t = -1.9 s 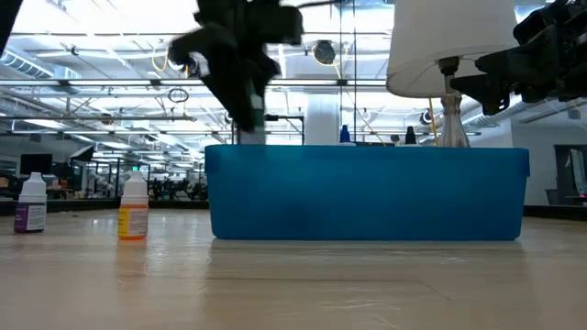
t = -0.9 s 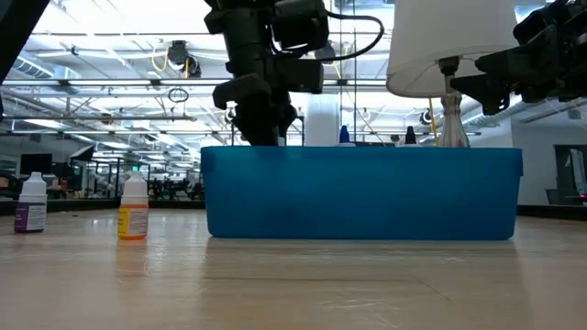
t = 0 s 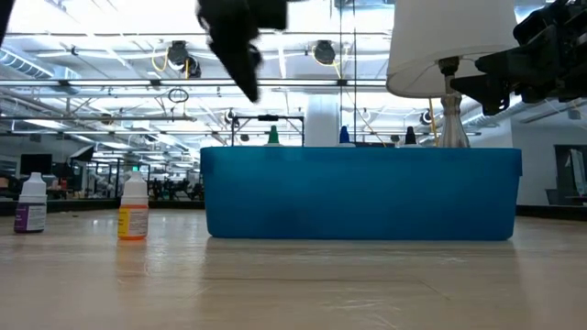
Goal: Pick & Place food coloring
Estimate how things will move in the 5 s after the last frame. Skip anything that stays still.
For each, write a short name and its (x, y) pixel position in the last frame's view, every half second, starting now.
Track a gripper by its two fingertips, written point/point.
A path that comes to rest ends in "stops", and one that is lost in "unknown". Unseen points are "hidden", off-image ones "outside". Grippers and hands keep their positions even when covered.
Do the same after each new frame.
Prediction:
small orange food coloring bottle: (134, 208) (134, 208) (134, 208) (135, 208) (141, 208) (146, 207) (150, 207) (155, 207) (154, 203) (155, 159) (230, 45)
robot's left gripper: (263, 108)/(258, 99) (132, 148)/(102, 138) (152, 173)/(107, 162) (162, 204)/(110, 200) (159, 211)/(102, 207) (187, 206)/(149, 209) (179, 207)/(143, 207) (183, 205)/(149, 205) (171, 205)/(162, 204) (146, 162)/(136, 160) (251, 67)/(246, 65)

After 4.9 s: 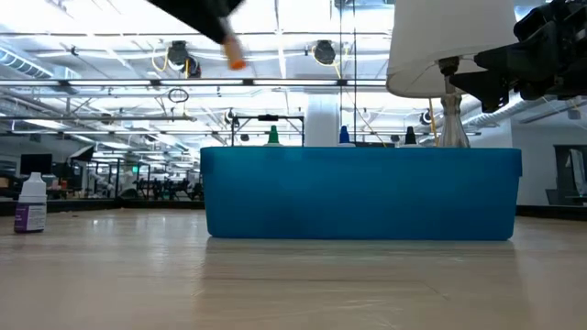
blue plastic bin: (361, 192) (361, 192) (361, 192) (357, 192) (354, 192) (354, 192) (354, 192) (350, 192) (343, 192) stops
robot's left gripper: (236, 49)/(231, 46) (265, 148)/(261, 148) (254, 181)/(251, 181) (254, 185)/(250, 185) (255, 185)/(252, 185) (272, 163)/(270, 162) (267, 204)/(264, 204) (267, 205)/(262, 205) (268, 201)/(261, 201) (237, 125)/(228, 119) (114, 114)/(78, 104)

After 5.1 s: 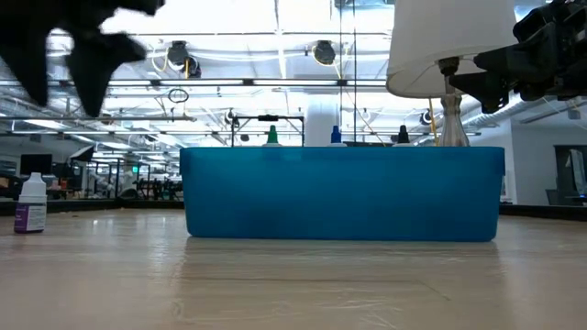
small purple food coloring bottle: (32, 204) (32, 204) (32, 204) (32, 204) (32, 205) (50, 184) (163, 93) (309, 92) (322, 160) hidden hidden
robot's left gripper: (99, 121)/(53, 111) (49, 205)/outside (55, 215)/outside (56, 209)/outside (45, 208)/(2, 209) (37, 208)/(23, 208) (190, 76)/(183, 74) (319, 91)/(313, 90) (336, 176)/(329, 178) (339, 200)/(333, 201) (349, 195)/(335, 200)

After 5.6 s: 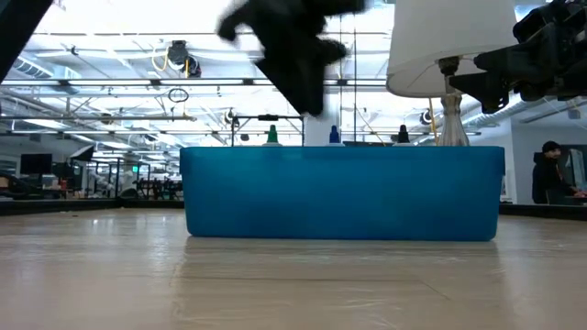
large purple-capped food coloring bottle: hidden hidden hidden hidden hidden hidden hidden hidden hidden (86, 74) (146, 87)
robot's left gripper: (325, 122)/(314, 122) (146, 51)/(128, 37) (38, 119)/outside outside outside outside outside outside outside (122, 54)/(106, 42) (231, 69)/(216, 63)

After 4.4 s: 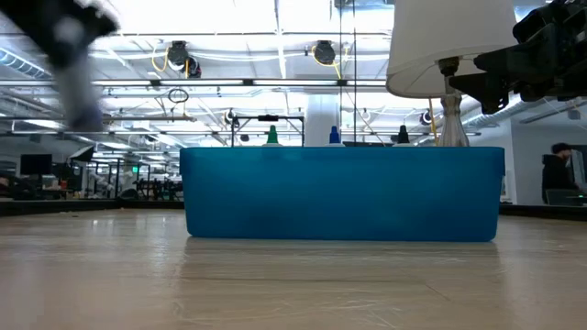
large purple-capped food coloring bottle: (74, 72) (134, 84) (194, 97) (217, 125) (216, 156) stops
robot's left gripper: (81, 91)/(59, 82) (229, 55)/(216, 51) (229, 103)/(211, 99) (228, 136)/(208, 133) (225, 169)/(206, 167) (228, 171)/(194, 168) (261, 29)/(238, 0) outside (155, 51)/(152, 32) (156, 95)/(156, 79) (157, 107)/(157, 93)

